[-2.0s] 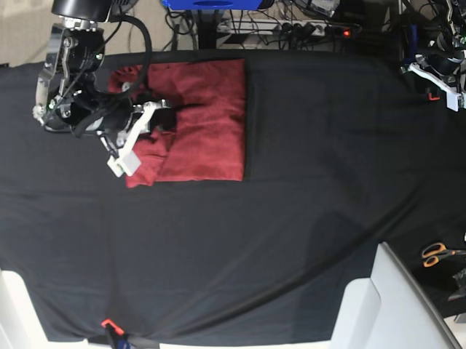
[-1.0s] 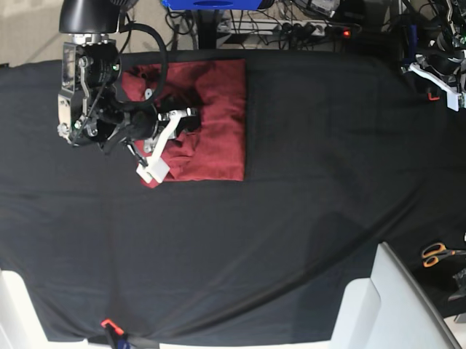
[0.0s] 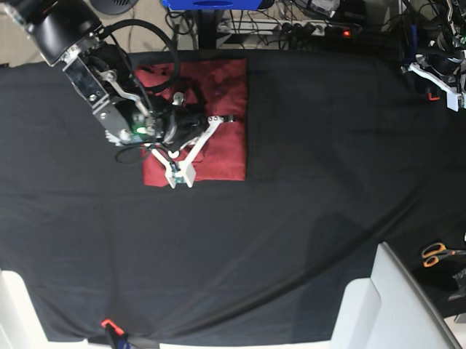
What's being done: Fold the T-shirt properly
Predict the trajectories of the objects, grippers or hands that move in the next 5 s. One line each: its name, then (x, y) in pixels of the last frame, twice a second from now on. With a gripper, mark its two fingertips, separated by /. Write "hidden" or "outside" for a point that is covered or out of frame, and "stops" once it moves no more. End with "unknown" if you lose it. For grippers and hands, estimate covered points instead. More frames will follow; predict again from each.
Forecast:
robot's right gripper: (206, 135)/(204, 136) (223, 131)/(221, 131) (238, 126)/(235, 127) (230, 130)/(227, 131) (223, 141)/(221, 141) (250, 140)/(220, 146) (188, 190)/(174, 189) (162, 155)/(162, 155) (180, 137)/(180, 137) (212, 103)/(211, 103) (196, 128)/(195, 128)

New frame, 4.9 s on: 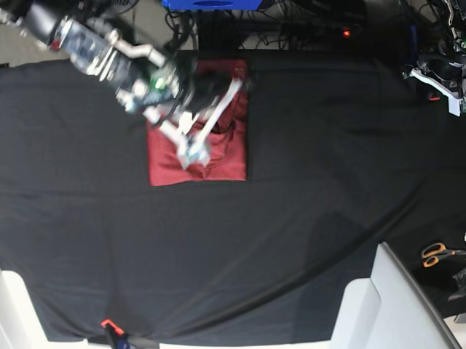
robot's right gripper: (211, 114)/(210, 114) (187, 110)/(186, 110) (197, 80)/(196, 80) (198, 111)/(197, 111) (165, 125)/(164, 125) (165, 138)/(164, 138) (184, 146)/(184, 146) (205, 150)/(205, 150) (223, 172)/(223, 172) (186, 148)/(185, 148) (190, 148)/(190, 148)

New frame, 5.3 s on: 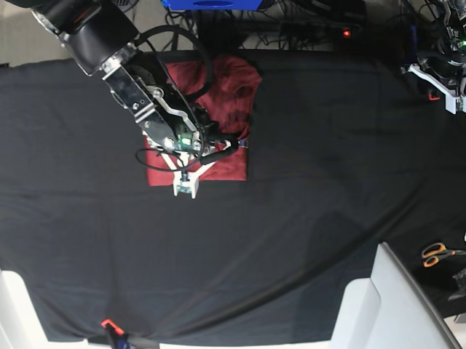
robot's left gripper: (424, 92)/(424, 92) (425, 96)/(425, 96) (425, 97)/(425, 97) (421, 97)/(420, 97) (411, 102)/(410, 102) (411, 102)/(411, 102) (413, 99)/(413, 99) stops
robot's right gripper: (202, 151)/(202, 151) (229, 161)/(228, 161) (213, 180)/(212, 179) (183, 108)/(182, 108) (151, 108)/(150, 108) (158, 92)/(158, 92) (147, 81)/(146, 81) (154, 98)/(154, 98) (169, 171)/(168, 171) (158, 173)/(158, 173) (143, 181)/(142, 181)

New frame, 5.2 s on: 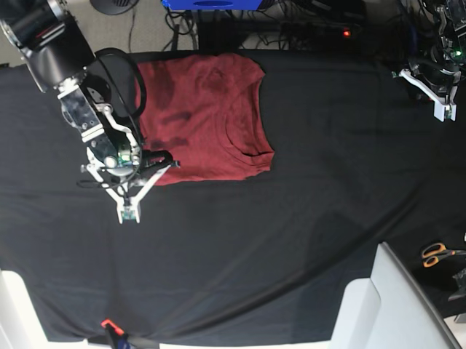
red T-shirt: (201, 119) (201, 119) (201, 119) (201, 119) (200, 119) (197, 118) (194, 117) (193, 117) (199, 120) (212, 125) (222, 134)
robot's left gripper: (413, 97)/(413, 97) (409, 98)/(408, 98) (359, 138)/(359, 138) (308, 123)/(280, 116) (275, 118)/(247, 114) (233, 126)/(204, 116) (214, 123)/(192, 116) (208, 116)/(204, 115) (224, 130)/(220, 128) (237, 130)/(234, 124) (253, 147)/(253, 141)
robot's right gripper: (139, 184)/(138, 184) (158, 125)/(158, 125) (137, 136)/(136, 136) (133, 125)/(132, 125) (133, 114)/(132, 114) (133, 111)/(132, 111) (132, 111)/(131, 111) (132, 112)/(131, 112) (131, 112)/(131, 112) (131, 112)/(131, 112) (112, 120)/(112, 120)

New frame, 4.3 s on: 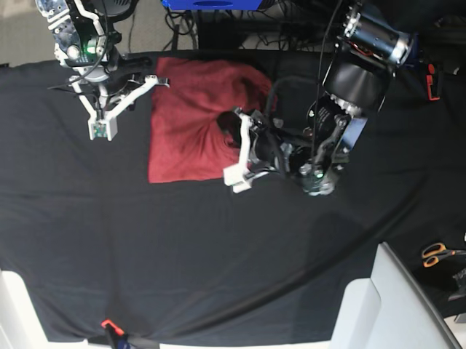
red T-shirt: (208, 121) (218, 130) (222, 137) (206, 134) (201, 135) (196, 137) (192, 137) (190, 137) (191, 137) (194, 140) (194, 142)
robot's left gripper: (226, 127)/(222, 123) (249, 134)/(249, 127) (223, 157)/(224, 150) (205, 148)/(208, 142) (200, 154)/(203, 147) (193, 151)/(195, 145) (183, 147)/(185, 141) (182, 148)/(185, 142) (179, 173)/(193, 140) (186, 236)/(199, 188) (199, 210)/(211, 162)
robot's right gripper: (131, 112)/(131, 112) (123, 116)/(122, 116) (101, 125)/(100, 125) (86, 123)/(85, 123) (113, 124)/(113, 123) (132, 116)/(132, 116) (138, 104)/(137, 104) (137, 104)/(136, 104) (136, 104)/(135, 104) (134, 104)/(133, 104) (127, 104)/(126, 104)

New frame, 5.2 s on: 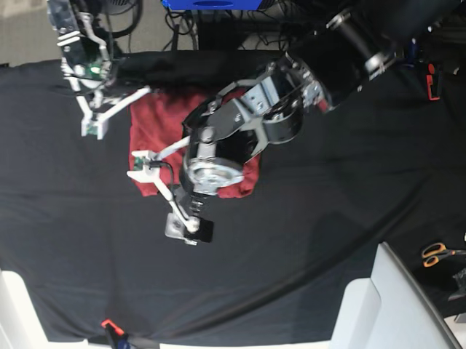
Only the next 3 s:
robot's left gripper: (185, 222)/(194, 171) (220, 129)/(220, 129) (234, 95)/(234, 95) (239, 112)/(239, 112) (247, 167)/(247, 167) (270, 84)/(270, 84) outside
robot's right gripper: (122, 105)/(121, 105) (110, 121)/(110, 121) (110, 121)/(110, 121) (113, 122)/(113, 122) (147, 128)/(146, 128) (92, 110)/(91, 110) (96, 5)/(96, 5)

